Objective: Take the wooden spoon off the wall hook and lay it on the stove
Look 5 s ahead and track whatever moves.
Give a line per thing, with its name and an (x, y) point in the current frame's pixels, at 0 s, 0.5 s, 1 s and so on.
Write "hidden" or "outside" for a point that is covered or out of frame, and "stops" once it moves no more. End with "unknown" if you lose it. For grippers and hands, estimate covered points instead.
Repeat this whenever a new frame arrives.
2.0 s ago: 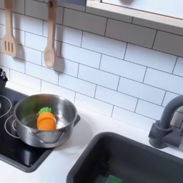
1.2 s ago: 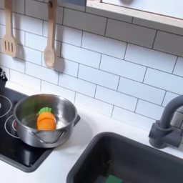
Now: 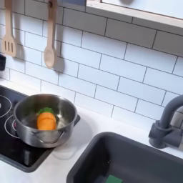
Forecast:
gripper: outside outside outside (16, 52) (26, 40) (29, 39) (31, 44) (29, 41) (39, 40) (40, 39) (43, 38)

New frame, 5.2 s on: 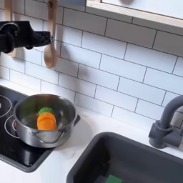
gripper: (44, 38) (43, 39) (44, 36) (45, 37) (40, 36) (36, 30) (42, 34) (45, 38) (48, 39) (50, 39) (51, 39)

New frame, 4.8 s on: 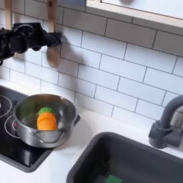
wooden spoon: (53, 35) (53, 34) (54, 35) (56, 34) (50, 33) (43, 33) (47, 34) (55, 35) (54, 34) (55, 34) (56, 34)
gripper: (50, 40) (51, 38) (53, 37) (53, 34) (55, 29) (52, 28) (40, 19) (41, 19) (42, 21) (44, 25) (47, 24)

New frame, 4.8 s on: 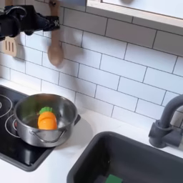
wooden spoon: (55, 34) (57, 35) (58, 36) (53, 35) (51, 35) (51, 35) (52, 35) stops
gripper: (46, 25) (47, 25) (49, 27) (43, 28) (41, 25) (27, 11) (16, 13) (14, 25) (16, 27) (16, 27) (19, 23)

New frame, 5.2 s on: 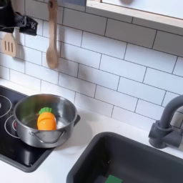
gripper: (21, 26) (24, 32) (32, 38) (41, 41) (50, 38) (51, 33) (52, 31) (53, 30) (53, 29) (53, 28) (55, 26)

